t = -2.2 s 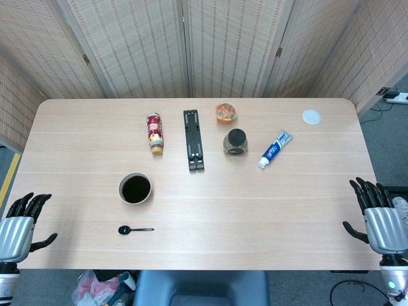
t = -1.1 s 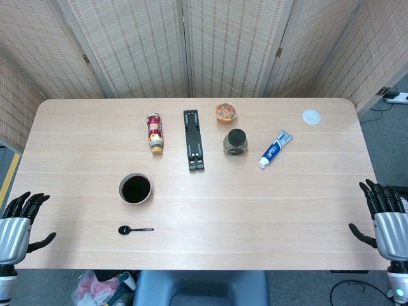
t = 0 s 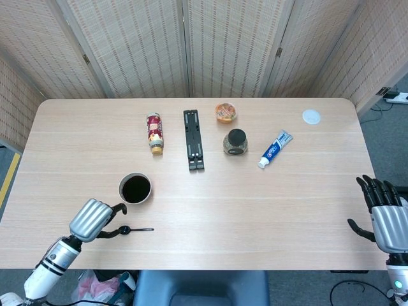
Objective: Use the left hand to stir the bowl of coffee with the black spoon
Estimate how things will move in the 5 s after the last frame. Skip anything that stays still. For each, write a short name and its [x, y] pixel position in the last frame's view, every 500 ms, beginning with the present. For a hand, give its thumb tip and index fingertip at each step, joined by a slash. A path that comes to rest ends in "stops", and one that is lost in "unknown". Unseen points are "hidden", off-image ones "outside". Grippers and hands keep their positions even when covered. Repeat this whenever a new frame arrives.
left robot hand: [120, 231]/[126, 214] [132, 233]/[139, 217] [138, 235]/[143, 222] [140, 238]/[144, 226] [140, 236]/[144, 226] [141, 235]/[144, 227] [142, 235]/[145, 229] stops
right robot hand: [348, 219]/[356, 178] [350, 220]/[358, 178] [350, 220]/[359, 179] [352, 221]/[361, 180] [353, 222]/[363, 181] [355, 222]/[365, 181] [357, 222]/[367, 182] [358, 223]/[368, 182] stops

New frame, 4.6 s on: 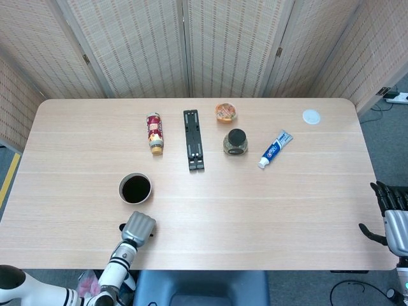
black spoon: [136, 231] [136, 230] [133, 226] [130, 221] [133, 205] [140, 192] [141, 187] [139, 189] [142, 188] [136, 187] [143, 191]
left robot hand: [145, 235]/[147, 231] [144, 236]/[147, 231] [141, 231]/[143, 226] [139, 223]/[140, 219] [141, 206]/[143, 201] [147, 191]/[149, 186] [148, 185]/[149, 180] [147, 187]/[148, 183] [149, 186]/[151, 181] [142, 185]/[143, 180] [150, 189]/[152, 185]
right robot hand: [360, 224]/[370, 183] [360, 224]/[371, 184] [359, 223]/[370, 182] [358, 221]/[369, 180] [360, 220]/[371, 178] [361, 218]/[373, 176] [361, 216]/[374, 174] [360, 216]/[373, 174] [362, 216]/[374, 174] [363, 217]/[375, 175] [364, 218]/[377, 177]

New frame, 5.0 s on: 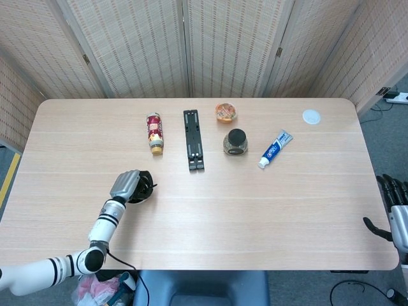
left robot hand: [150, 189]/[152, 185] [145, 184]/[147, 180] [149, 192]/[151, 187] [145, 184]/[146, 178] [147, 184]/[148, 179] [147, 182]/[149, 177] [143, 189]/[145, 185] [148, 184]/[150, 179] [146, 187]/[149, 176] [140, 191]/[143, 172] [126, 193]/[122, 163]

